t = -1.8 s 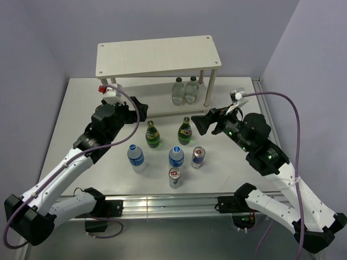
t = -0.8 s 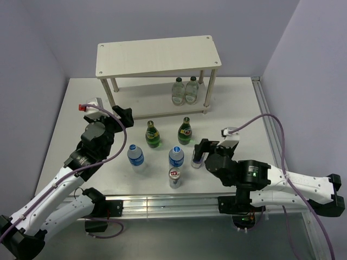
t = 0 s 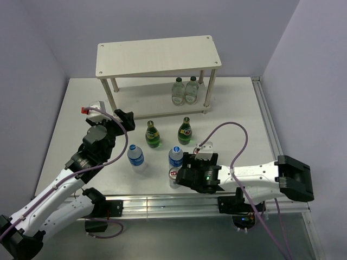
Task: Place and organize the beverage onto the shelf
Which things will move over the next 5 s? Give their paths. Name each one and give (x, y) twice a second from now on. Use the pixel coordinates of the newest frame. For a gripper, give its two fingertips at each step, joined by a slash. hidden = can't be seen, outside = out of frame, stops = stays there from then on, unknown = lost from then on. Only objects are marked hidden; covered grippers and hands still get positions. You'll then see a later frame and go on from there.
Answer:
blue and silver Red Bull can: (198, 157) hidden (202, 116) hidden hidden hidden hidden (196, 41) stops
robot's right gripper: (187, 159)/(206, 160) (194, 153)/(205, 155) (186, 128)/(199, 132) (195, 52)/(212, 54) (190, 40)/(205, 40) (185, 41)/(204, 41) (188, 54)/(210, 55) (181, 114)/(204, 113) (161, 180)/(181, 173) (167, 177)/(188, 173) (148, 191)/(169, 183)

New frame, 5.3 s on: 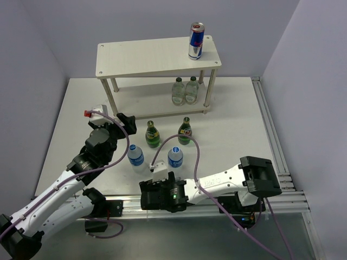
blue and silver Red Bull can: hidden hidden hidden hidden hidden hidden (170, 86) (169, 32) (173, 30) (181, 44) (182, 46)
robot's left gripper: (115, 120)/(133, 116) (115, 120)/(134, 116) (115, 120)/(134, 117) (116, 121)/(135, 117) (116, 121)/(135, 117) (116, 121)/(134, 117) (115, 121)/(133, 117) (113, 121)/(132, 117) (108, 124)/(127, 118) stops
robot's right gripper: (147, 195)/(166, 188) (145, 187)/(164, 180) (151, 181)/(169, 172) (155, 181)/(171, 171) (152, 181)/(162, 176) (152, 186)/(164, 179) (162, 92)/(177, 89) (161, 34)/(177, 33) (166, 29)/(180, 29) (175, 42)/(188, 43) (175, 44)/(188, 45)

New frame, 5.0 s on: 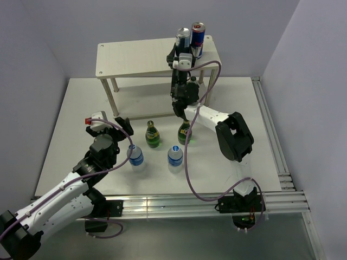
robot's left gripper: (108, 124)/(127, 118) (108, 124)/(127, 118) (107, 124)/(126, 118) (108, 124)/(127, 118) (116, 122)/(136, 119) (126, 140)/(147, 137) (124, 153)/(145, 150) (128, 157)/(147, 154) (130, 156)/(147, 153) (130, 156)/(146, 153) (132, 152)/(144, 150)
robot's right gripper: (175, 44)/(188, 45) (169, 48)/(189, 49) (161, 60)/(182, 61) (166, 85)/(187, 82) (189, 122)/(210, 118) (182, 163)/(201, 155) (182, 168)/(201, 161) (176, 169)/(195, 163) (168, 165)/(186, 159) (164, 158)/(182, 154) (171, 154)/(182, 153)

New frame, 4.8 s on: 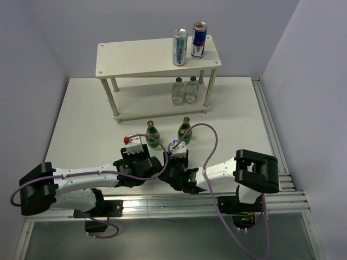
plastic bottle with blue label: (175, 155) (182, 158) (188, 155) (189, 154) (187, 155) (181, 150) (163, 107) (147, 64) (142, 49) (142, 47) (139, 43)
robot's left gripper: (133, 153)/(144, 151) (135, 123)/(150, 121) (108, 61)/(124, 59) (105, 45)/(120, 43) (100, 42)/(122, 39) (100, 45)/(122, 41) (85, 58)/(110, 53) (88, 88)/(111, 83) (91, 93)/(114, 89) stops
robot's right gripper: (168, 153)/(180, 152) (174, 159)/(186, 157) (179, 156)/(191, 154) (180, 156)/(193, 154) (179, 157)/(191, 154) (176, 154)/(188, 151) (153, 108)/(169, 105) (130, 60)/(144, 57) (133, 48)/(148, 45) (132, 50)/(148, 47) (128, 39)/(151, 37)

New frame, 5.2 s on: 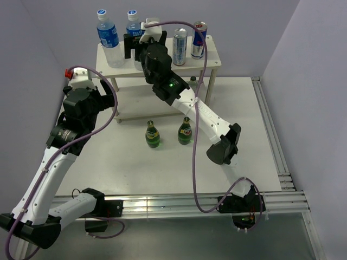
green glass Perrier bottle: (152, 135) (152, 135) (152, 135) (152, 135) (152, 135) (152, 135) (152, 135) (153, 134) (151, 130) (149, 123) (147, 118)
robot's left gripper: (89, 95)/(112, 90) (88, 95)/(111, 91) (87, 96)/(110, 91) (87, 96)/(109, 91) (107, 113)/(127, 110) (134, 146)/(152, 146) (141, 144)/(160, 145) (147, 140)/(164, 141) (147, 134)/(160, 134) (143, 134)/(156, 133) (140, 131)/(153, 131)
robot's right gripper: (127, 39)/(150, 37) (127, 45)/(149, 43) (130, 52)/(152, 50) (136, 63)/(159, 61) (156, 94)/(180, 92) (188, 128)/(210, 129) (197, 132)/(219, 133) (201, 132)/(222, 133) (199, 134)/(221, 135) (198, 135)/(220, 135) (195, 135)/(217, 135)

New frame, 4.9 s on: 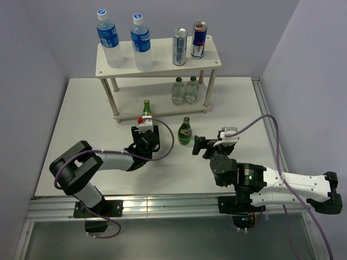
green glass Perrier bottle: (147, 118) (147, 120) (150, 113) (151, 112) (151, 111) (152, 111) (148, 111) (141, 109) (143, 105) (144, 102) (144, 100)
robot's left gripper: (141, 132)/(154, 131) (140, 133)/(153, 133) (145, 129)/(158, 128) (148, 125)/(161, 124) (146, 127)/(161, 126) (147, 127)/(159, 126) (142, 129)/(155, 128) (134, 124)/(147, 123) (139, 117)/(151, 114) (140, 117)/(152, 114) (143, 133)/(155, 131)

